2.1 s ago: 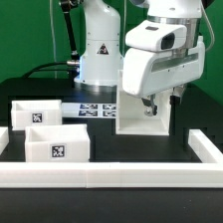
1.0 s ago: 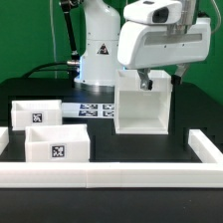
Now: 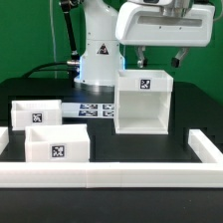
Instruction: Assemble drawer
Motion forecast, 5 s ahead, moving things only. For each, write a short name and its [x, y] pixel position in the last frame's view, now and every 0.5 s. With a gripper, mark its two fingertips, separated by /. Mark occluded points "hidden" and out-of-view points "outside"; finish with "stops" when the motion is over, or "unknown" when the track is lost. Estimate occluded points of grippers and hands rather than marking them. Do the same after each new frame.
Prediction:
large white drawer housing: [143, 102] [143, 102] [143, 102] [143, 102] [140, 101] [140, 101] [144, 109] [149, 118] [152, 124] [151, 122] [147, 123]
gripper: [147, 66]/[174, 66] [145, 69]/[173, 70] [148, 75]/[177, 76] [154, 77]/[174, 78] [163, 78]/[165, 78] [163, 78]/[165, 78] [167, 83]/[169, 83] [173, 89]/[175, 89] [179, 95]/[181, 94] [181, 94]/[183, 94] [181, 98]/[183, 98]

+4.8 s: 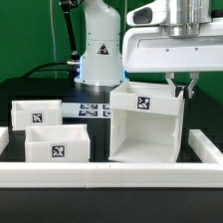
large white drawer housing: [147, 123] [148, 122] [154, 120] [163, 120] [172, 123] [178, 127] [181, 129] stops
gripper: [183, 96]/[185, 96] [183, 98]/[185, 98] [183, 99]/[185, 99] [186, 97]/[188, 97] [191, 102]/[192, 102] [199, 107]/[200, 108] [205, 110]/[206, 110] [201, 109]/[210, 111] [176, 80]/[209, 81] [169, 82]/[206, 82] [129, 78]/[169, 74]

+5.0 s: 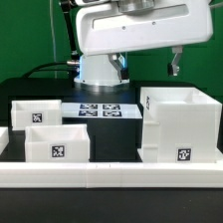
small white drawer with knob: [57, 145] [57, 145] [57, 145] [57, 145] [57, 145] [57, 145] [57, 145] [57, 145] [51, 146] [51, 146] [58, 143]
gripper: [129, 78]/[169, 74] [118, 81]/[157, 78] [82, 95]/[121, 90] [78, 99]/[116, 93] [60, 117]/[96, 112] [58, 133]/[94, 128] [58, 148]/[93, 143] [66, 147]/[86, 144] [75, 146]/[77, 145] [75, 145]/[77, 145] [76, 135]/[78, 135]

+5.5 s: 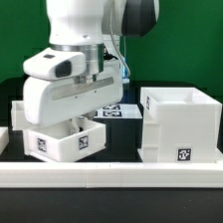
small white drawer with knob: [64, 140] [82, 144] [94, 144] [107, 144] [115, 145] [126, 148] [127, 149] [125, 149] [124, 150] [124, 150] [126, 150]
gripper: [80, 136]/[82, 135] [85, 137]/[86, 137] [89, 138]/[89, 137] [93, 139]/[93, 138] [100, 140]/[100, 140] [113, 142]/[113, 141] [114, 144]/[113, 143] [112, 143]/[112, 142] [112, 143]/[112, 142] [116, 144]/[116, 143] [117, 144]/[117, 143]

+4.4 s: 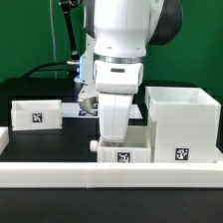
small white drawer with knob: [123, 150] [126, 150] [130, 150] [135, 150] [138, 150] [138, 150] [138, 150] [138, 150] [138, 150] [138, 150] [147, 150]
gripper: [115, 143]/[115, 142] [118, 144]/[118, 143] [121, 144]/[121, 143] [123, 144]/[123, 143] [125, 145]/[124, 144] [125, 146]/[124, 141] [124, 129]/[123, 118] [109, 126]/[108, 115] [78, 138]/[78, 125] [96, 153]/[93, 138] [118, 155]/[115, 139]

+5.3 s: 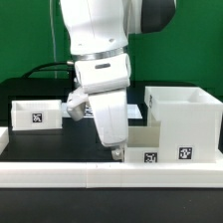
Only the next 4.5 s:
small white drawer with knob: [148, 150] [170, 150] [172, 150] stops
gripper: [119, 156]/[116, 139] [143, 154]/[135, 138] [142, 154]/[134, 138] [93, 131]/[93, 120] [55, 109]/[65, 102] [49, 109]/[64, 102] [39, 105]/[67, 100] [38, 104]/[69, 101] [36, 103]/[67, 100] [38, 105]/[68, 102]

